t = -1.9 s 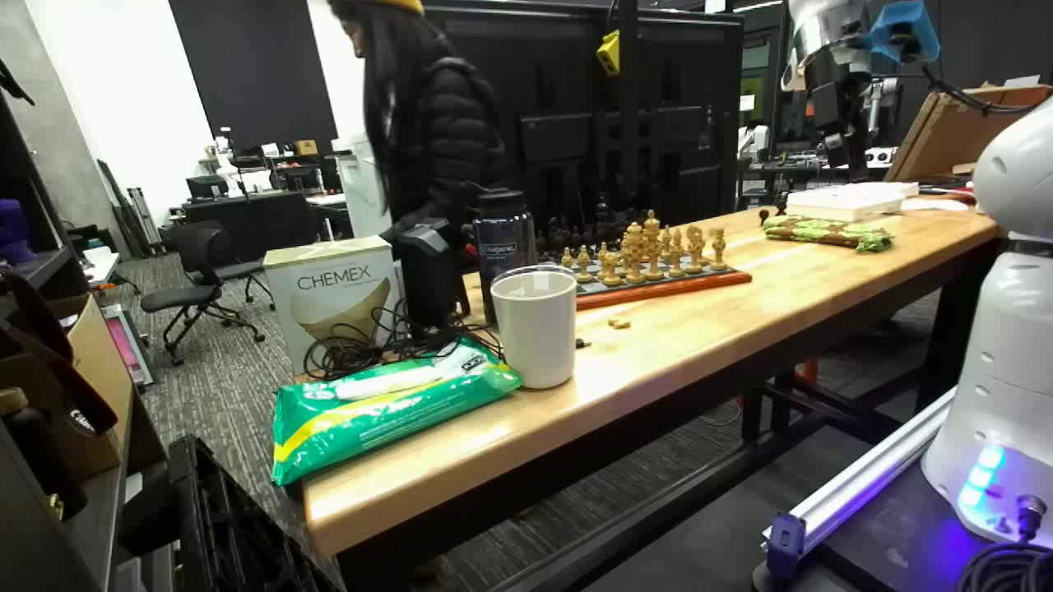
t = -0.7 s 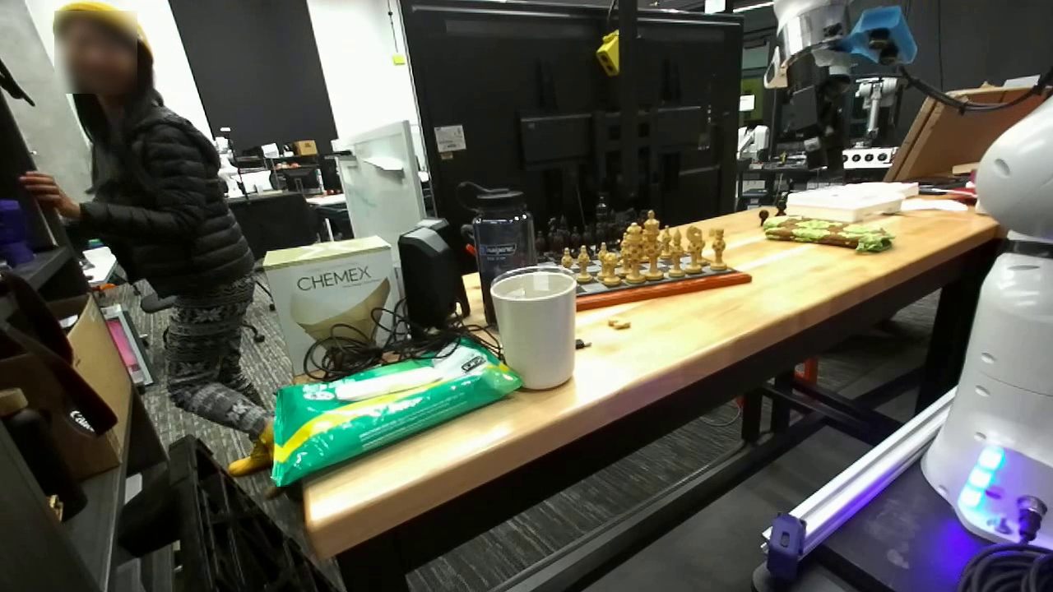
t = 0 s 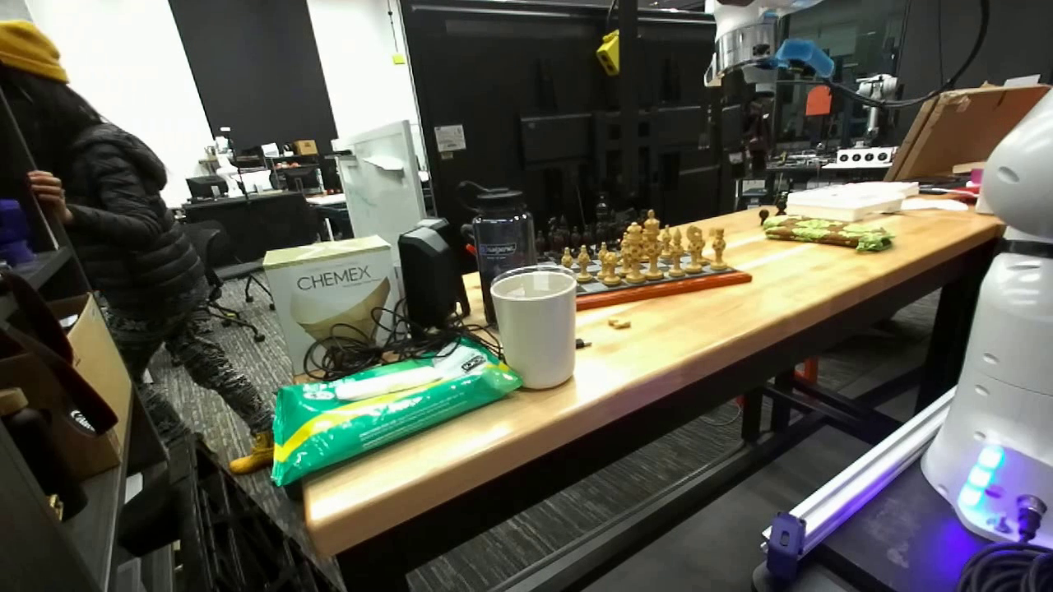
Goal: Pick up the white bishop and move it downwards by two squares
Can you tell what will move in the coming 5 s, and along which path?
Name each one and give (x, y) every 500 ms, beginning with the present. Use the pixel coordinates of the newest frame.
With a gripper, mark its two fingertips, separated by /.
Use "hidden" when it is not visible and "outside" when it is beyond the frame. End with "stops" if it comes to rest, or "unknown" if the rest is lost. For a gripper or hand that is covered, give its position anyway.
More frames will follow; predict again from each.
white wooden chess bishop: (665, 245) (665, 245) (665, 245) (665, 245) (665, 245) (665, 245) (665, 245) (665, 245) (665, 245) (672, 242) (687, 240)
gripper: (758, 181)/(740, 182) (744, 185)/(726, 186) (702, 192)/(682, 194) (701, 196)/(680, 198) (700, 204)/(679, 207) (695, 216)/(676, 219) (682, 230)/(673, 231) (679, 235)/(669, 236) (678, 235)/(673, 236) (681, 231)/(679, 231) (693, 227)/(691, 227)

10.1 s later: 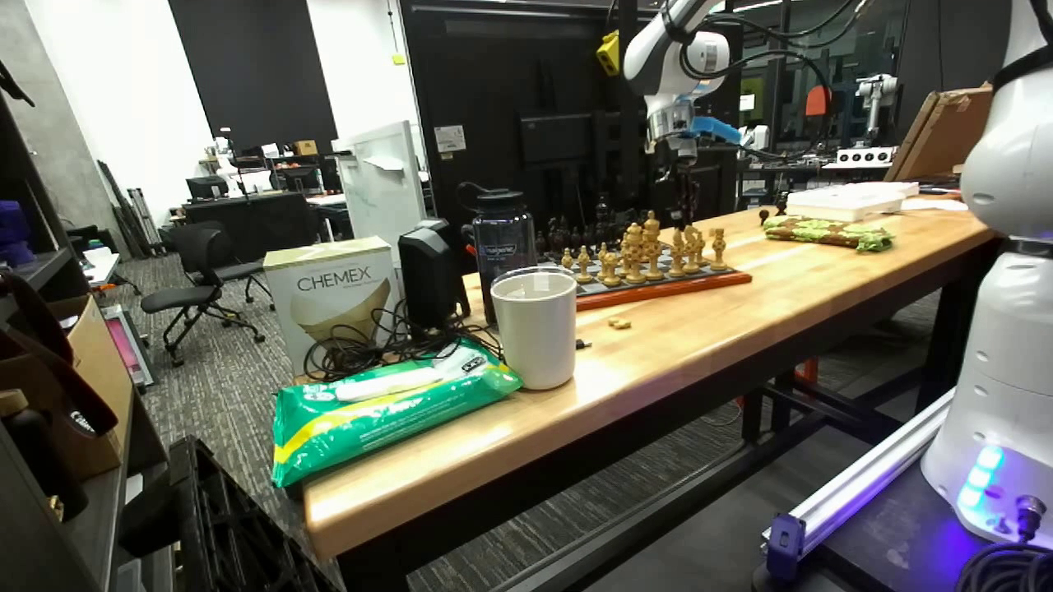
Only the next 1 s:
gripper: (688, 232)/(682, 232) (690, 206)/(677, 206) (708, 176)/(683, 180)

